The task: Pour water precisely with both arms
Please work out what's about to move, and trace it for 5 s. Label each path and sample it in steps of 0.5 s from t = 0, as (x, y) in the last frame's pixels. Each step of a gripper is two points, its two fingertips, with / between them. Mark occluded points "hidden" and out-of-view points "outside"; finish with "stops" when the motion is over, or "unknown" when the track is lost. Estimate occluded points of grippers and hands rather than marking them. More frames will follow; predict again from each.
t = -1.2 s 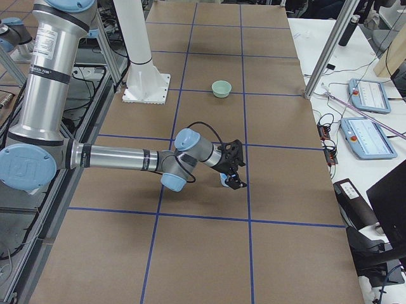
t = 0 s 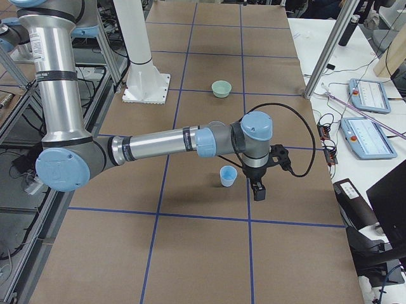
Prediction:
light green bowl: (221, 89) (221, 89) (221, 89) (221, 89) (221, 89) (222, 89) (226, 81) (231, 74) (232, 59) (231, 39) (229, 33)
robot's left gripper: (241, 4)/(241, 8) (236, 27)/(236, 33) (225, 49)/(224, 56) (220, 69)/(221, 76) (217, 78)/(218, 86) (217, 83)/(218, 88) (220, 85)/(220, 85) (228, 75)/(228, 75) (233, 53)/(233, 54) (232, 34)/(232, 34) (224, 31)/(224, 31)

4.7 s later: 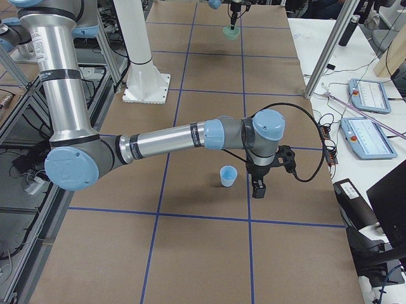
light green bowl: (231, 32) (227, 33) (223, 34) stops
robot's left gripper: (229, 32)/(229, 32) (222, 31)/(222, 32) (222, 32)/(221, 33) (229, 18)/(227, 21) (233, 8)/(231, 12) outside outside stops

